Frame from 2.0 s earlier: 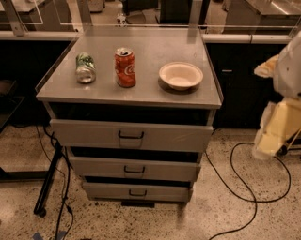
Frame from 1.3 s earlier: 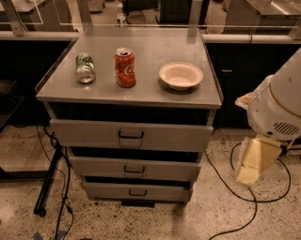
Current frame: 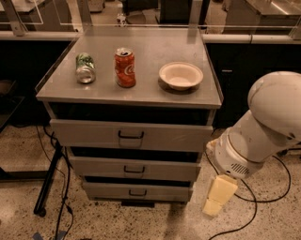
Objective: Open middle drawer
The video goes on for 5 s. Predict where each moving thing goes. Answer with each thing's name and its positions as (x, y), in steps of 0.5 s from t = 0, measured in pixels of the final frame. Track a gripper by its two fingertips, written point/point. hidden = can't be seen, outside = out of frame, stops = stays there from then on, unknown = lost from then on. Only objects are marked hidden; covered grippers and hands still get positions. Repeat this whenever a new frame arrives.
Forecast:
robot gripper with yellow fingers: (208, 145)/(207, 216) (198, 148)/(190, 216) (193, 144)/(181, 209) (185, 159)/(170, 221) (179, 166)/(163, 225) (174, 172)/(157, 229) (160, 177)/(142, 227) (160, 179)/(143, 229) (156, 176)/(139, 223) (151, 173)/(134, 217) (148, 174)/(130, 219)

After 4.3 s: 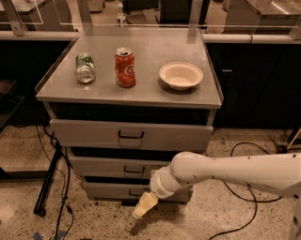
gray drawer with black handle: (135, 166) (135, 166) (135, 166) (135, 166) (135, 166) (135, 166) (135, 166) (135, 167) (135, 168) (134, 172) (134, 173)
robot gripper with yellow fingers: (152, 173)/(135, 216) (149, 174)/(132, 219) (146, 173)/(129, 216) (142, 170)/(126, 211) (138, 167)/(123, 207) (136, 167)/(121, 206) (135, 168)/(120, 208) (135, 170)/(120, 212) (135, 172)/(120, 212) (134, 180)/(120, 223) (134, 182)/(122, 227)

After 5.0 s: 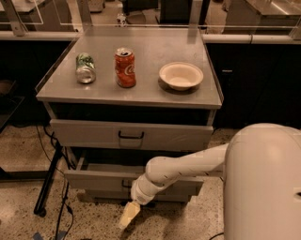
gray drawer with black handle: (134, 173) (134, 175) (134, 177) (134, 177) (134, 177) (134, 177) (134, 177) (133, 179) stops
robot gripper with yellow fingers: (134, 182)/(122, 227) (137, 189)/(125, 236) (140, 195)/(129, 238) (136, 190)/(125, 238) (135, 187)/(125, 236) (135, 188)/(123, 236) (135, 189)/(122, 237) (135, 194)/(123, 238) (136, 196)/(124, 238) (137, 197)/(125, 238) (137, 198)/(125, 238)

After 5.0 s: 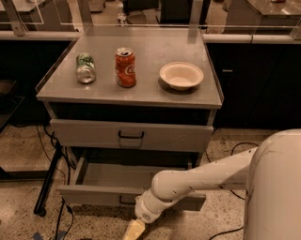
robot gripper with yellow fingers: (137, 198)/(125, 238) (137, 199)/(126, 238) outside outside (142, 218)/(129, 238) (135, 213)/(121, 238) (131, 207)/(116, 238) (128, 203)/(113, 238) (125, 200)/(112, 238) (123, 198)/(110, 238) (125, 205)/(112, 238)

